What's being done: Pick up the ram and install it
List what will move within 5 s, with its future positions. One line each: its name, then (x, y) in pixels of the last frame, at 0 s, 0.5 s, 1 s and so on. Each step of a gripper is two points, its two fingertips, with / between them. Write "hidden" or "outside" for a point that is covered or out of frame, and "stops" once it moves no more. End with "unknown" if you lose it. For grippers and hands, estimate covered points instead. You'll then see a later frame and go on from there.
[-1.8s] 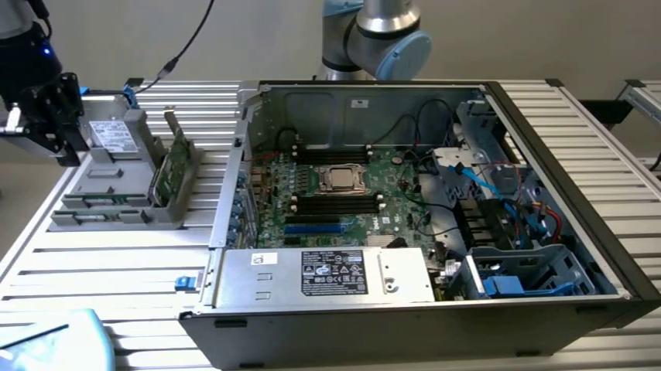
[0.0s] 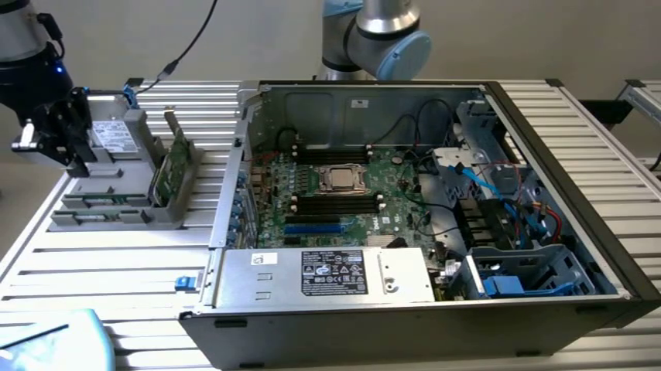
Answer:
gripper: (88, 161)/(80, 174) (90, 165)/(83, 178) (93, 170)/(86, 183) (96, 174)/(89, 187) (97, 177)/(90, 190) (99, 180)/(92, 194) (100, 184)/(93, 197) (101, 187)/(94, 200) (102, 190)/(95, 203) (103, 193)/(96, 206) (104, 196)/(98, 209)

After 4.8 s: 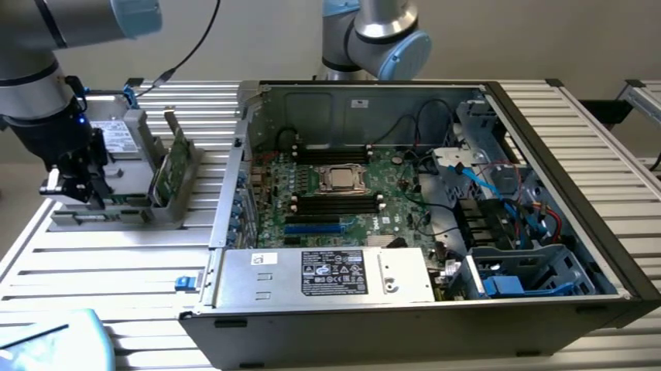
gripper: (103, 194)/(97, 207) (105, 197)/(98, 211) (106, 200)/(100, 213) (107, 203)/(101, 216) (109, 205)/(103, 218) (110, 207)/(104, 221) stops

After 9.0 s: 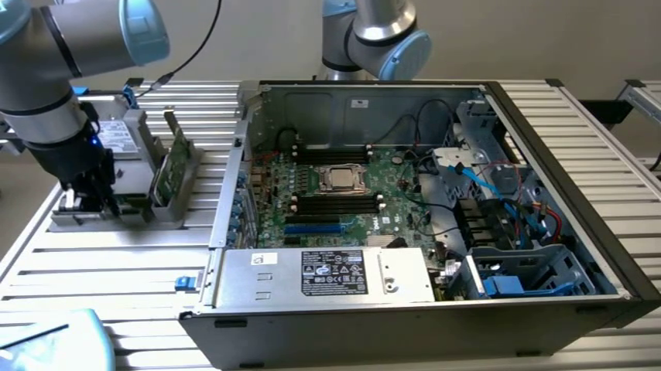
green RAM stick: (98, 215) (97, 214) (97, 213) (96, 211) (95, 210) (95, 208) (94, 206) (93, 204) (92, 202) stops
gripper: (110, 212)/(110, 214) (110, 211)/(109, 213) (109, 210)/(109, 211) (109, 208)/(108, 210) (108, 206)/(107, 208) (108, 205)/(107, 207) (107, 203)/(106, 205) (107, 202)/(106, 204) (106, 200)/(105, 202) (104, 198)/(104, 199) (103, 195)/(102, 196)

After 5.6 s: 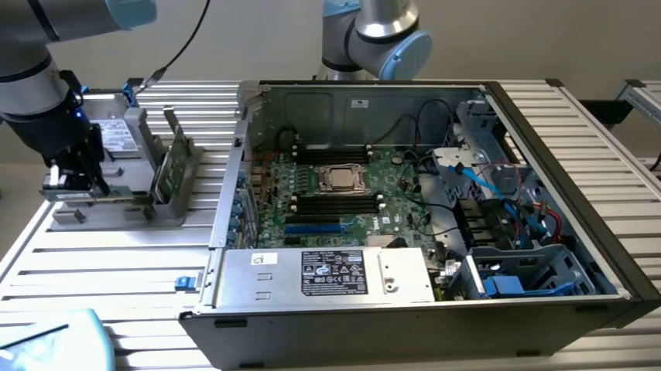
green RAM stick: (87, 194) (84, 189) (81, 185) (77, 180) (75, 176) (72, 172) (69, 167) (67, 163) (63, 156) (60, 149) (62, 142)
gripper: (101, 192)/(100, 193) (98, 187)/(98, 189) (96, 184)/(95, 185) (93, 178)/(92, 180) (90, 173)/(89, 175) (87, 169)/(87, 171) (86, 164)/(85, 166) (84, 160)/(83, 162) (80, 154)/(79, 156) (78, 147)/(77, 149) (79, 140)/(78, 142)

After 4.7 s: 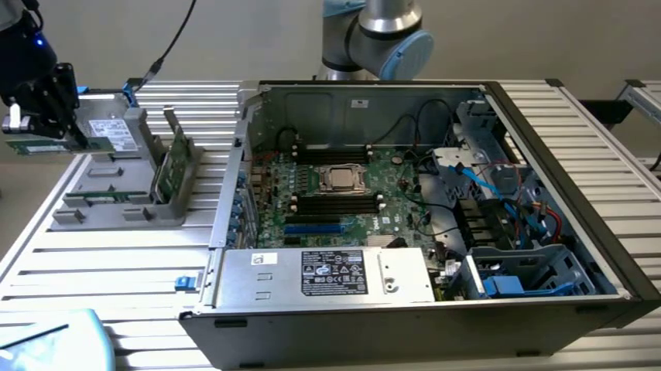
green RAM stick: (60, 146) (63, 140) (66, 132) (70, 124) (77, 119) (84, 114) (91, 109) (98, 104) (108, 100) (120, 98) (133, 97)
gripper: (78, 144)/(77, 146) (80, 137)/(79, 139) (84, 130)/(83, 132) (89, 122)/(88, 124) (93, 115)/(92, 117) (98, 108)/(97, 111) (108, 105)/(107, 107) (116, 101)/(116, 103) (127, 98)/(126, 100) (139, 96)/(139, 98) (150, 94)/(150, 96)

